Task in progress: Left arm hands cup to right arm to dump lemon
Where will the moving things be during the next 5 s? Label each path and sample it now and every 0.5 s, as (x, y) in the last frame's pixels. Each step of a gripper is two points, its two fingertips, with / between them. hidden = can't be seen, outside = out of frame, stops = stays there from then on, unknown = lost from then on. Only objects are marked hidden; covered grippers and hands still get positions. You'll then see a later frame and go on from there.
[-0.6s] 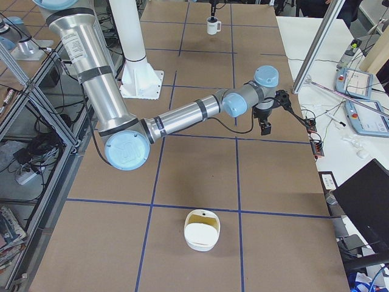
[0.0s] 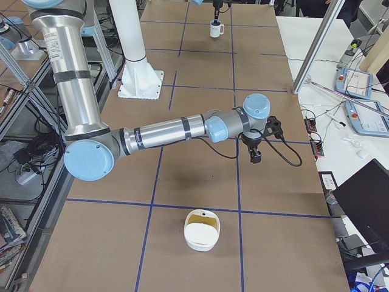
robot's left gripper: (215, 26)/(215, 26) (214, 27)/(214, 27) (214, 24)/(214, 27) (215, 7)/(212, 12) outside outside stops
robot's right gripper: (246, 142)/(253, 160) (235, 157)/(242, 175) (229, 165)/(236, 184) (223, 175)/(229, 195) (214, 185)/(219, 207) (210, 190)/(214, 212) stops

